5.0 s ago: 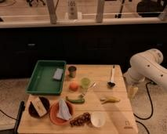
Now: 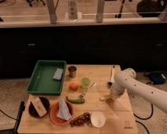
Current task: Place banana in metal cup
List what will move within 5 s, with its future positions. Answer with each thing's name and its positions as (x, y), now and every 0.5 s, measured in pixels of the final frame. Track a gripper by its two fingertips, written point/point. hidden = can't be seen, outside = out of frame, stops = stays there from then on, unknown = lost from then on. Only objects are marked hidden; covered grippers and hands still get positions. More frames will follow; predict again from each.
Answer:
yellow banana: (110, 99) (107, 97) (105, 96) (103, 95) (101, 93) (99, 92) (97, 91) (95, 89) (93, 88) (91, 87) (88, 86)
robot gripper: (108, 102)/(109, 96) (106, 101)/(106, 95) (104, 99)/(104, 94) (101, 98)/(101, 93) (99, 97)/(99, 92) (97, 96)/(97, 91) (95, 95)/(94, 90) (92, 93)/(92, 89) (90, 92)/(90, 88) (88, 91)/(87, 86) (86, 90)/(85, 86)

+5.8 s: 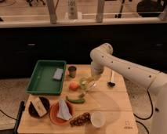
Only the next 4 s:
yellow banana: (90, 80) (89, 79) (87, 77) (85, 76) (84, 74) (82, 73) (81, 71) (79, 70) (78, 69)
robot gripper: (88, 84)/(87, 80) (86, 83)/(86, 78) (85, 81)/(84, 77) (83, 80)/(82, 76) (81, 79)/(81, 74) (80, 77)/(79, 73) (78, 76)/(78, 71) (76, 74)/(76, 70) (75, 73)/(74, 69)

